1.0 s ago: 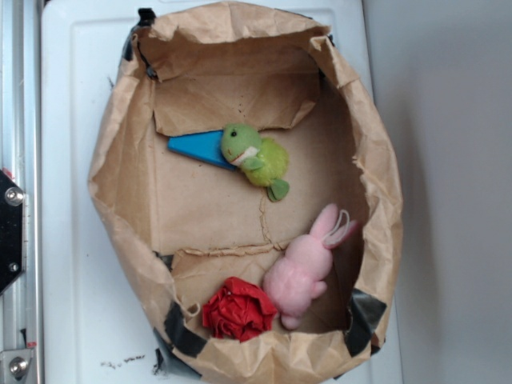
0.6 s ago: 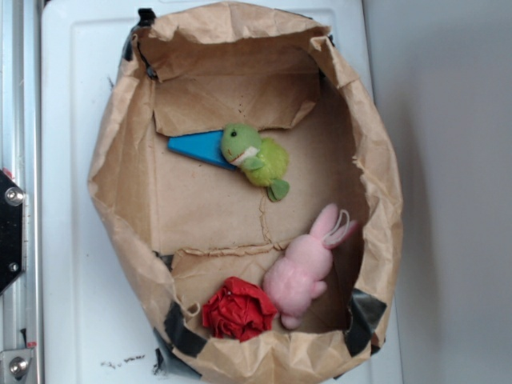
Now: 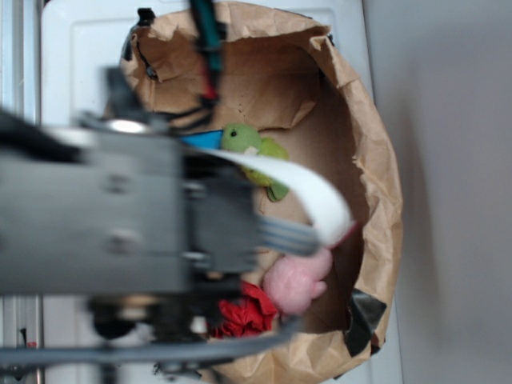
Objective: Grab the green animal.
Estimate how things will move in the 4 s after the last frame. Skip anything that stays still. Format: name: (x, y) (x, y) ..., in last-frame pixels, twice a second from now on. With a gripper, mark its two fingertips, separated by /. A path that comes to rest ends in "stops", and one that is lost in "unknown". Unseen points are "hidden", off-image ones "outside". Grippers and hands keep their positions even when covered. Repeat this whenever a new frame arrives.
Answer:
green plush animal: (256, 158) hidden hidden hidden hidden (256, 158) hidden hidden (300, 185)
black robot gripper: (164, 308)/(168, 200) (299, 268)/(305, 160) (308, 268)/(312, 160) (238, 248)/(265, 153) (245, 226)/(272, 136) (253, 204)/(279, 119) (229, 200)/(252, 124) (246, 213)/(267, 150) (282, 215)/(302, 160)

